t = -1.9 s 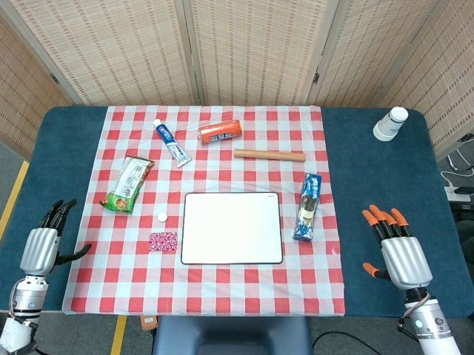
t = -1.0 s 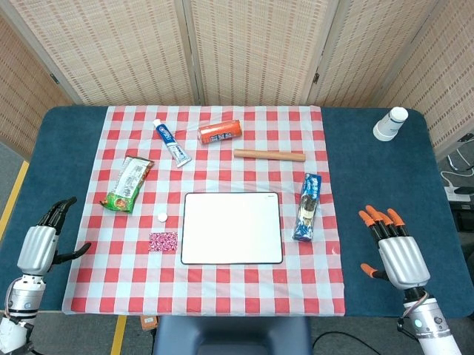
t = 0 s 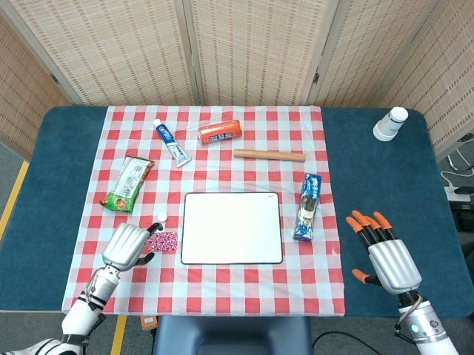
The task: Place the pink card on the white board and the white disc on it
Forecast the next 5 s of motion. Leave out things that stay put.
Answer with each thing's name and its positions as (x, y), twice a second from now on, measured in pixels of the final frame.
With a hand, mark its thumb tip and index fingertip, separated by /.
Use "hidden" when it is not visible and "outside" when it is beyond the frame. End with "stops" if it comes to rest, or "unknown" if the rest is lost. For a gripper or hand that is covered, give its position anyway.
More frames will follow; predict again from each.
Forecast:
pink patterned card: (163, 242) (163, 242) (163, 242) (163, 242) (163, 242) (163, 242) (163, 242) (166, 241) (179, 234) (207, 232) (221, 226)
left robot hand: (153, 254)/(161, 228) (167, 250)/(171, 225) (167, 253)/(173, 228) (167, 255)/(172, 231) (167, 253)/(171, 229) (165, 253)/(169, 229) (164, 253)/(168, 230) (166, 252)/(169, 231) (178, 245)/(183, 223) (206, 243)/(211, 221) (221, 237)/(225, 215)
right robot hand: (353, 271)/(347, 218) (356, 271)/(350, 218) (357, 270)/(352, 216) (358, 269)/(353, 215) (358, 269)/(354, 215) (358, 268)/(353, 215) (358, 268)/(353, 215) (357, 268)/(353, 214) (357, 268)/(353, 214) (359, 267)/(356, 213) (361, 264)/(359, 210)

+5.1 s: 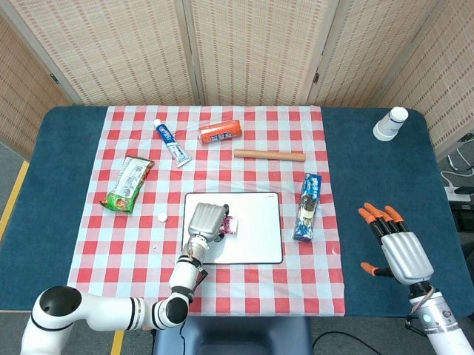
small white disc: (162, 217) (162, 217) (162, 217) hidden hidden (162, 217) (162, 217) (165, 216) (173, 214) (198, 217) (221, 221)
left robot hand: (223, 235)/(227, 214) (220, 233)/(224, 208) (197, 226)/(201, 201) (174, 223)/(176, 207) (169, 224)/(170, 208) (165, 224)/(166, 210) (163, 224)/(164, 210) (165, 223)/(166, 210) (173, 221)/(174, 208) (197, 223)/(199, 211) (220, 227)/(222, 214)

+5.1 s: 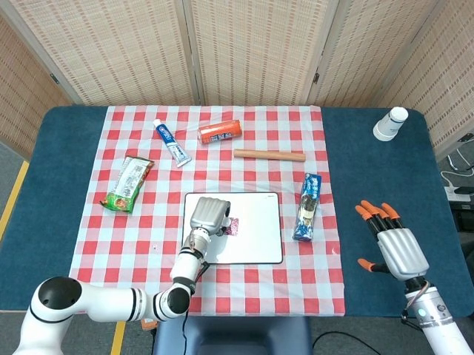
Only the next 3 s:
left robot hand: (224, 228)/(227, 215) (224, 230)/(226, 217) (225, 231)/(227, 219) (225, 229)/(227, 212) (206, 220)/(208, 196) (139, 230)/(134, 200) (102, 244)/(89, 207)
right robot hand: (358, 260)/(356, 206) (359, 260)/(356, 206) (359, 260)/(357, 206) (359, 259)/(357, 206) (358, 261)/(355, 207) (356, 266)/(351, 213) (356, 267)/(351, 215)

